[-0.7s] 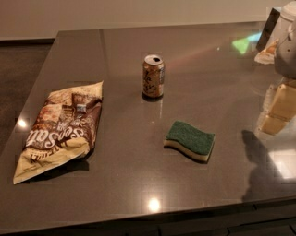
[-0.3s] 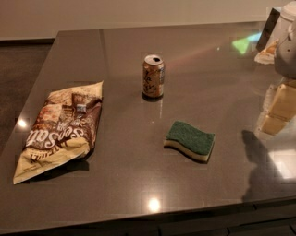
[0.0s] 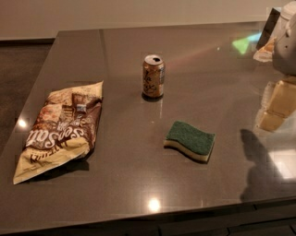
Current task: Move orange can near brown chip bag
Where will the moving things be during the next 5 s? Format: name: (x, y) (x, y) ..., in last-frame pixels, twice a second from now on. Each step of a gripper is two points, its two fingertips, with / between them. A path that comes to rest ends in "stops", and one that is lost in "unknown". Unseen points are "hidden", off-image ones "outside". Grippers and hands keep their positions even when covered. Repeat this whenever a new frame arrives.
orange soda can: (153, 77) (153, 77) (153, 77) (153, 77) (153, 77) (153, 77) (153, 77) (153, 77) (152, 77) (149, 77) (142, 78)
robot gripper: (261, 134)/(255, 58) (247, 123)/(246, 50) (219, 108)/(225, 44) (189, 95)/(202, 40) (170, 89)/(186, 40) (160, 88)/(178, 41) (151, 86)/(169, 42) (148, 86)/(165, 48) (149, 81)/(159, 57) (147, 78)/(153, 62) (141, 80)/(146, 64)

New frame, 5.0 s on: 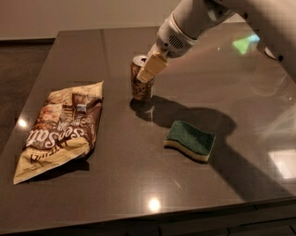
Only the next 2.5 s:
orange soda can: (142, 78) (129, 84) (122, 88) (117, 91) (114, 92) (113, 93)
robot gripper: (141, 80)/(146, 64) (129, 87)/(133, 69) (122, 91)/(126, 73) (117, 94)/(121, 75) (114, 96)/(118, 77) (115, 106)/(122, 63)

